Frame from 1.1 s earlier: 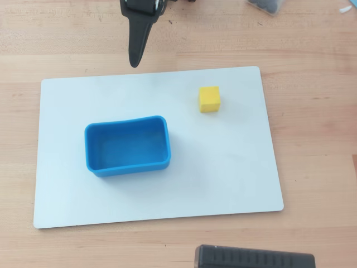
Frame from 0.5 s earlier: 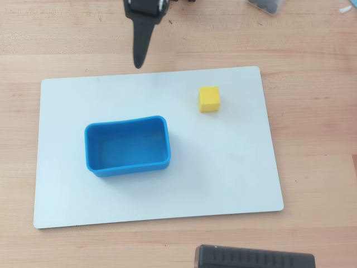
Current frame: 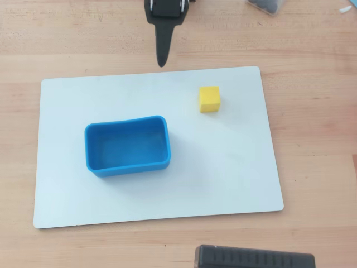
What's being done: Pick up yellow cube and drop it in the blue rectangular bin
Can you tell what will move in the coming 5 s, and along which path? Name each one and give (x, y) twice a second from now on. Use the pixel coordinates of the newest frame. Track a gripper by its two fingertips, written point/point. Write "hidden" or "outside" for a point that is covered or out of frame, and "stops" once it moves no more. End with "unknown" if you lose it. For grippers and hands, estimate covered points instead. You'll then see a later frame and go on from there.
yellow cube: (209, 99) (209, 99) (209, 99) (209, 99) (209, 99) (209, 99) (206, 98) (201, 97) (196, 95) (175, 111) (151, 132)
gripper: (162, 67)/(162, 67) (176, 66)/(176, 66) (200, 78)/(200, 78) (215, 87)/(216, 88) (205, 84)/(206, 103) (212, 85)/(214, 104) (212, 94)/(214, 109) (204, 97)/(204, 108) (209, 90)/(209, 101) (142, 114)/(137, 125) (131, 134)/(126, 145)

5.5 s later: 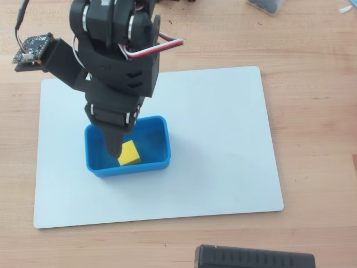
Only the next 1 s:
gripper: (130, 133)/(121, 150) (163, 105)/(162, 109) (186, 65)/(186, 65)

